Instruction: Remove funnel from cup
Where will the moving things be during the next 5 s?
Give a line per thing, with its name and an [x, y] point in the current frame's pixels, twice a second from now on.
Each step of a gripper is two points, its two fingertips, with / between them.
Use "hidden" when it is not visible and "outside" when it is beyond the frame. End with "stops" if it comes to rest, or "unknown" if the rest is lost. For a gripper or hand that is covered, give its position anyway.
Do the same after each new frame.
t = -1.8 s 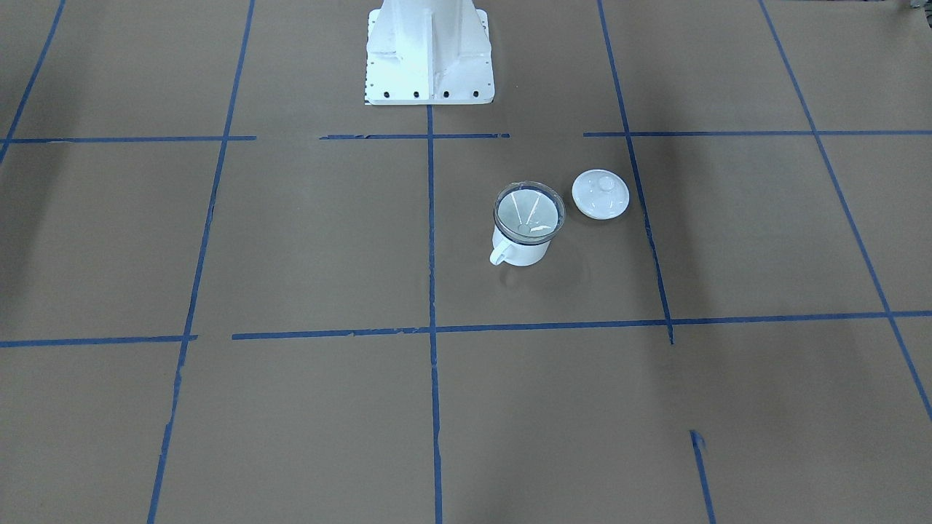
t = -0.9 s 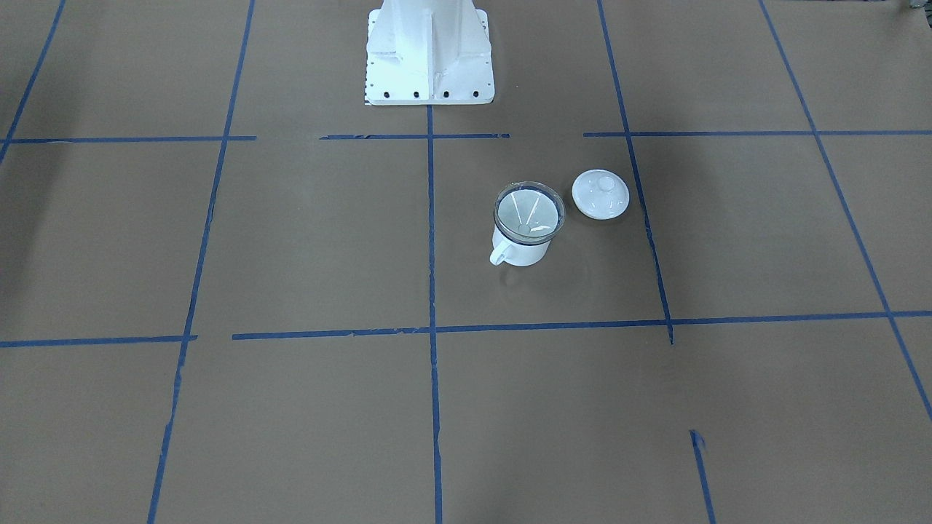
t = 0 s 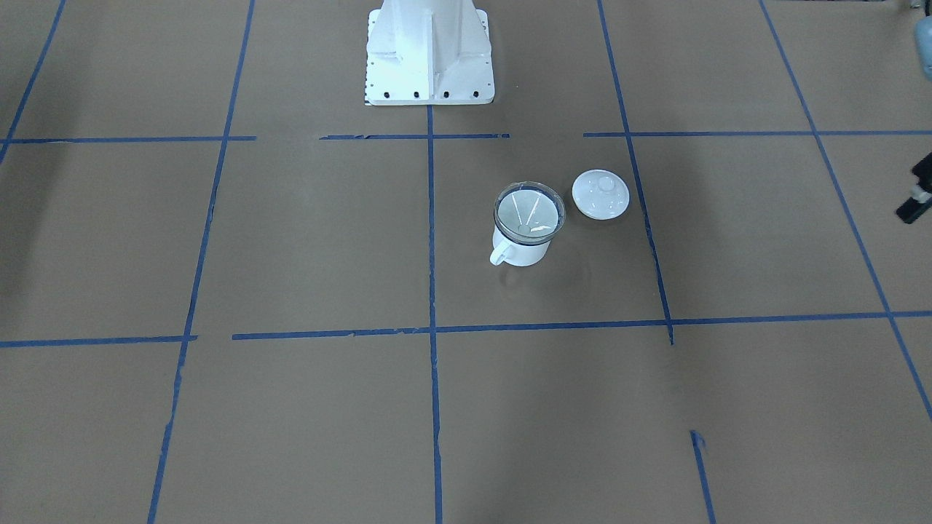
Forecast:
clear plastic funnel: [529, 214] [529, 214] [529, 214] [529, 214] [529, 214] [529, 214] [534, 200] [552, 188] [589, 268] [626, 348] [661, 422]
robot's left gripper: outside/[903, 220] [734, 254]/[680, 249] [580, 229]/[524, 237] [530, 222]/[478, 235] [525, 220]/[476, 234] [515, 220]/[480, 230] [504, 213]/[502, 214] [518, 179]/[516, 180] [598, 265]/[597, 266] [672, 423]/[673, 424] [664, 426]/[664, 427]

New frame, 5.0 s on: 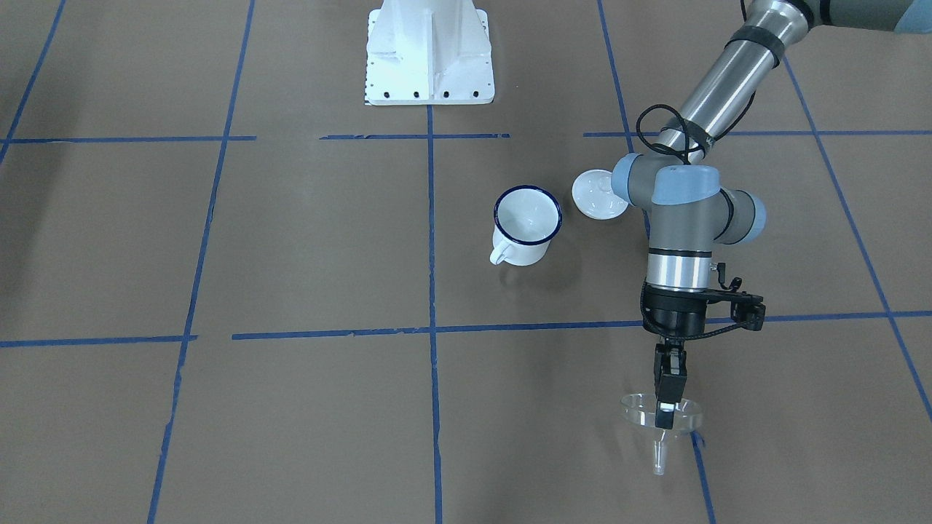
robot's left gripper: [665, 427]/[666, 428] [653, 418]/[654, 421] [647, 398]/[639, 412] [668, 309]/[627, 318] [700, 200]/[648, 204] [645, 174]/[599, 181] [628, 175]/[584, 183] [625, 184]/[581, 190] stops

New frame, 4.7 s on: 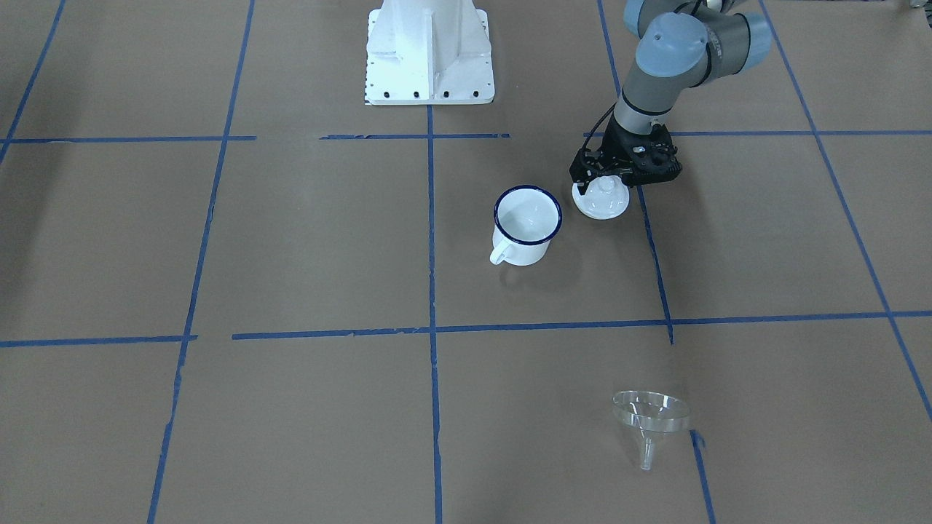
white round lid: [600, 194] [600, 194] [600, 194] [600, 194] [600, 191] [600, 187] [569, 178] [533, 170] [524, 197] [530, 213] [532, 215]
robot's left gripper: [627, 187]/[583, 193] [627, 187]/[586, 194] [627, 186]/[588, 192] [622, 184]/[585, 189] [612, 187]/[593, 190] [612, 179]/[596, 181] [617, 159]/[598, 162] [550, 153]/[529, 158] [532, 185]/[512, 190] [541, 204]/[522, 210] [546, 202]/[526, 208]

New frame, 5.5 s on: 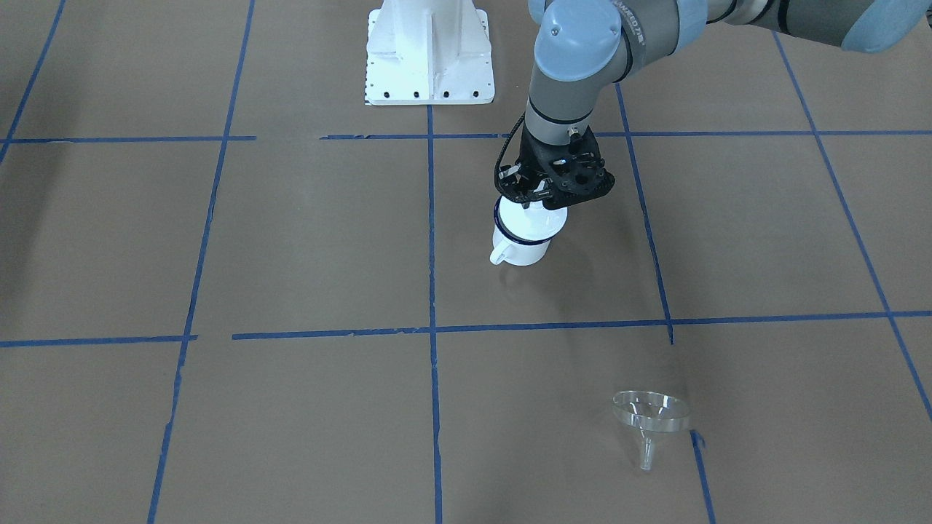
robot's left gripper: [546, 200]/[526, 206] [545, 200]/[526, 205] [543, 201]/[524, 207] [544, 201]/[525, 206] [547, 202]/[528, 207] [557, 196]/[518, 206] [613, 186]/[556, 191] [857, 216]/[785, 209] outside outside outside

